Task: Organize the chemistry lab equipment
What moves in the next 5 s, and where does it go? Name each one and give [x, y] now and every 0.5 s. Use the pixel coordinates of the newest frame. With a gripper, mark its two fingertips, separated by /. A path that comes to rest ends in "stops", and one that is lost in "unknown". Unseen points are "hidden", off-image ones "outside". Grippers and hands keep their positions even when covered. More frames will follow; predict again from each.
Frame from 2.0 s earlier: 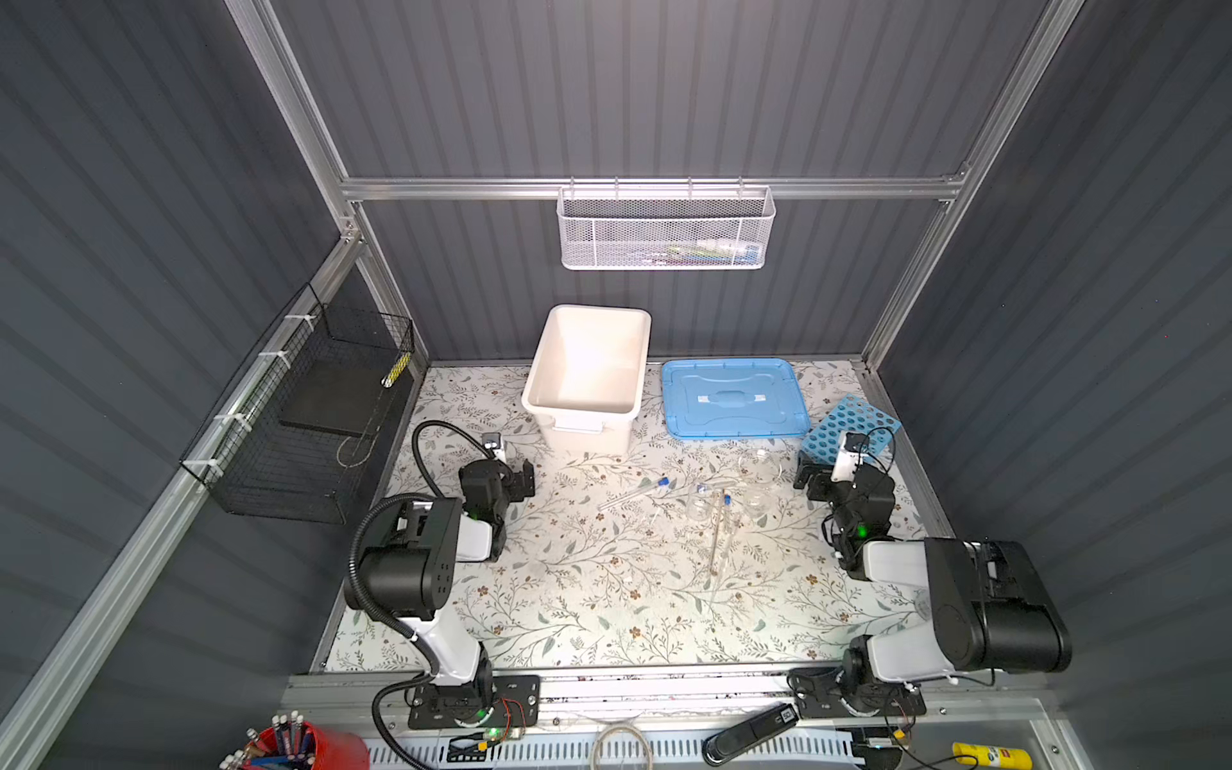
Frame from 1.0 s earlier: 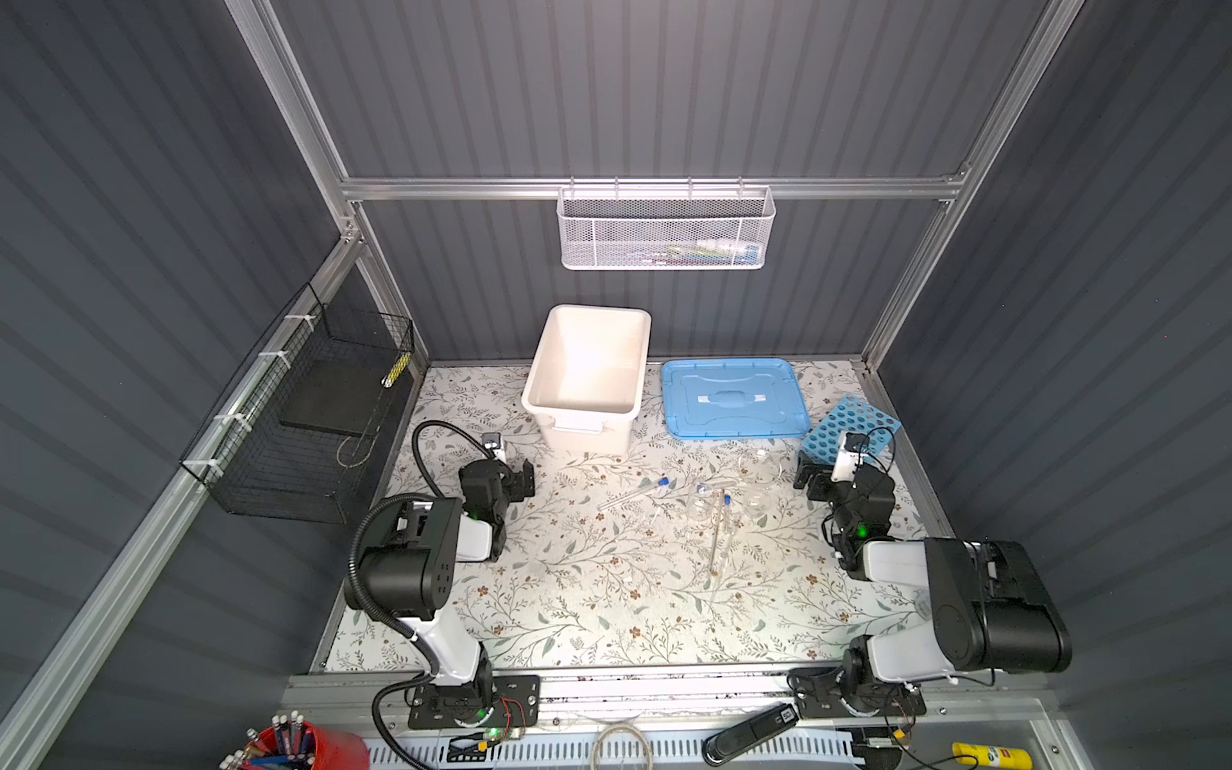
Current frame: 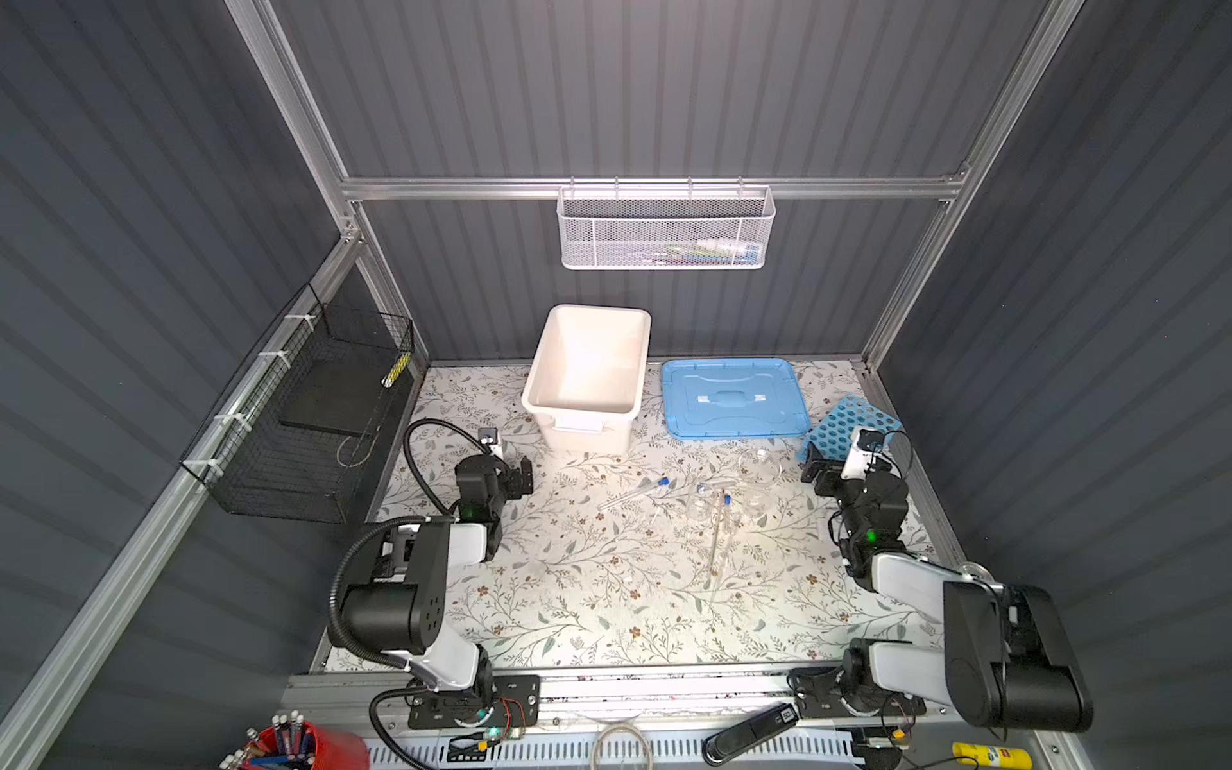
white test tube rack: [864, 526] [864, 526] [864, 526] [864, 526] [864, 526] [867, 521] [868, 515] [862, 522] [838, 527] [811, 532] [783, 537]
robot's left gripper: [480, 460]/[525, 459] [475, 455]/[520, 445] [482, 466]/[528, 451] [515, 494]/[563, 483] [519, 488]/[567, 477] [524, 487]/[570, 477] stops
robot's right gripper: [810, 445]/[858, 449] [826, 433]/[875, 447] [826, 469]/[874, 497] [847, 496]/[888, 535] [846, 502]/[885, 538] [848, 502]/[881, 532] [847, 504]/[875, 529] [845, 520]/[862, 535] [846, 527]/[861, 541] [814, 521]/[832, 532] [772, 535]/[791, 542]

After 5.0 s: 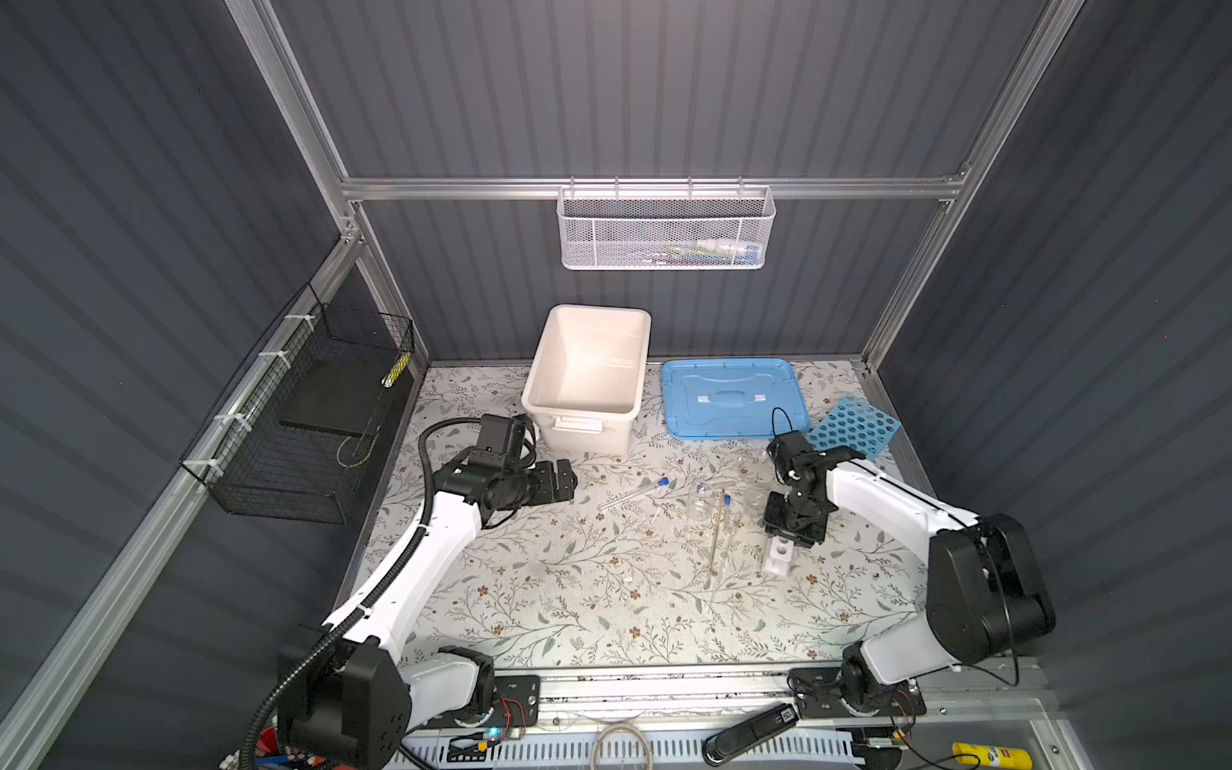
robot's left gripper: [530, 489]/[576, 482] [529, 494]/[576, 486] [530, 496]/[577, 489] [549, 501]/[597, 501] [604, 490]/[648, 501] [620, 466]/[665, 480] [607, 478]/[654, 490] [592, 481]/[641, 488] stops
robot's right gripper: [772, 535]/[791, 542] [764, 543]/[783, 550] [763, 546]/[792, 557] [770, 537]/[805, 550] [770, 499]/[803, 510] [749, 465]/[775, 464] [729, 473]/[747, 464] [725, 481]/[737, 471] [721, 486]/[731, 478] stops

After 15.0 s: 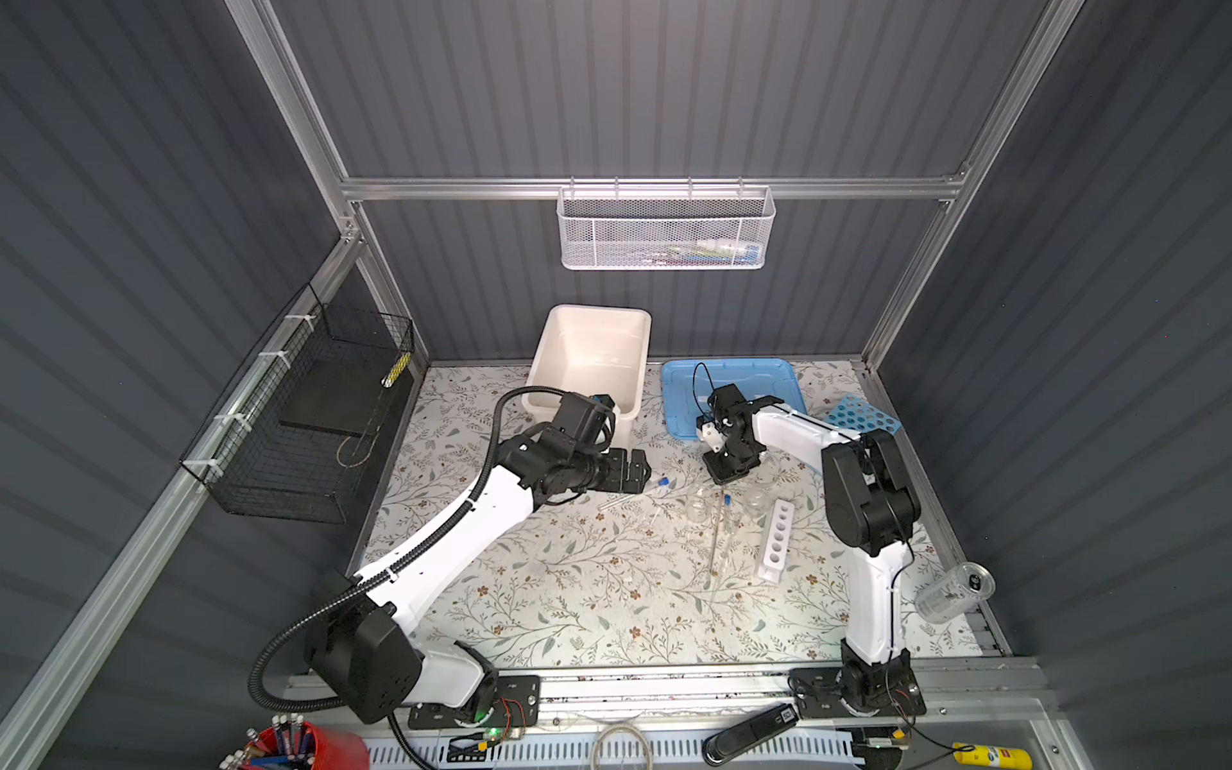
blue-capped test tube: [716, 474] [716, 466] [721, 444] [720, 428] stops
robot's left gripper: [601, 470]/[648, 473] [608, 470]/[653, 472] [626, 465]/[668, 466] [670, 441]/[702, 441] [694, 417]/[717, 419] [704, 418]/[722, 418] [713, 413]/[726, 413] [724, 413]/[732, 413] stops
robot's right gripper: [715, 482]/[720, 480] [716, 472]/[721, 470] [721, 453]/[726, 452] [719, 439]/[723, 438] [721, 446]/[724, 444] [722, 445]/[725, 443] [720, 443]/[723, 442] [717, 444]/[719, 443] [714, 441]/[717, 439] [714, 439]/[717, 437] [717, 440]/[729, 435]

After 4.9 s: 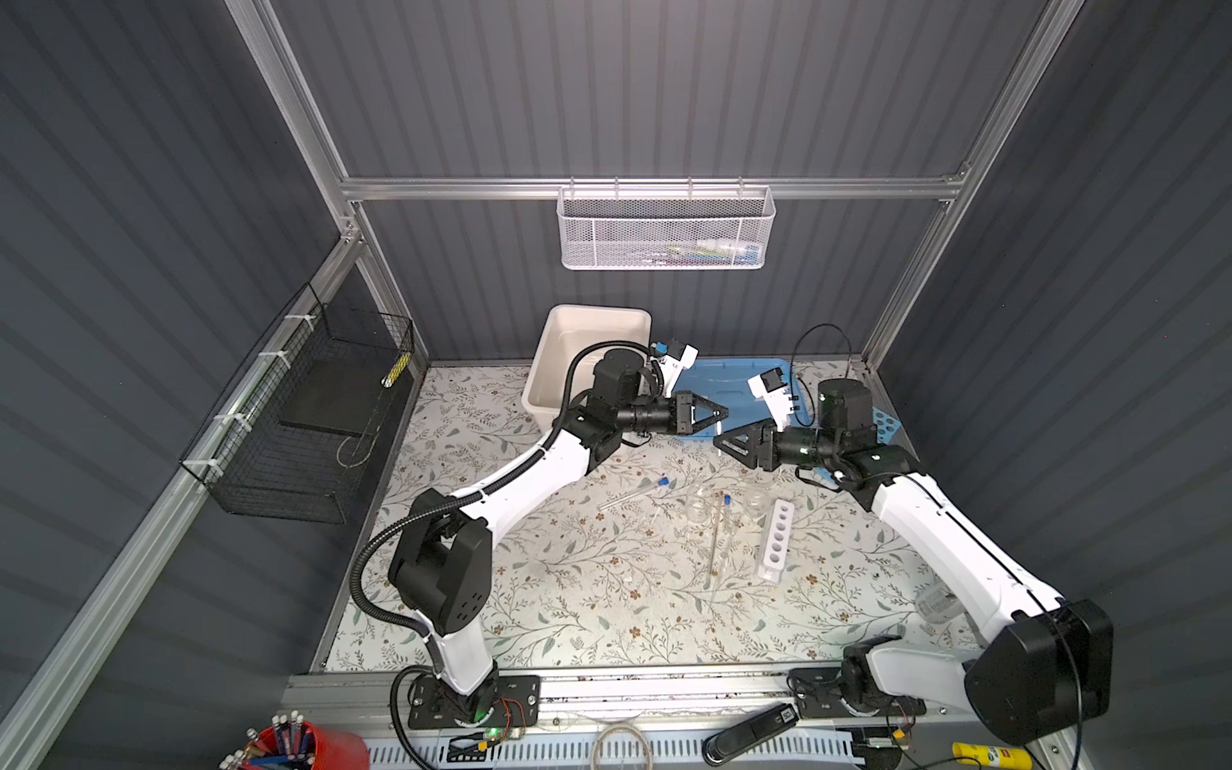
blue-capped test tube: [720, 425] [726, 431] [771, 508] [772, 537] [773, 549] [780, 555] stops
robot's left gripper: [725, 414]/[729, 414] [724, 423]/[728, 425] [775, 476]/[781, 481] [768, 507]/[773, 512] [781, 503]/[787, 507] [791, 513]/[796, 518] [795, 514]/[800, 519] [796, 515]/[801, 520] [799, 512]/[804, 517] [795, 516]/[800, 521] [790, 520]/[795, 525]
robot's right gripper: [715, 441]/[725, 436] [773, 425]/[794, 426] [788, 444]/[812, 450] [805, 460]/[832, 467] [819, 473]/[847, 484] stops

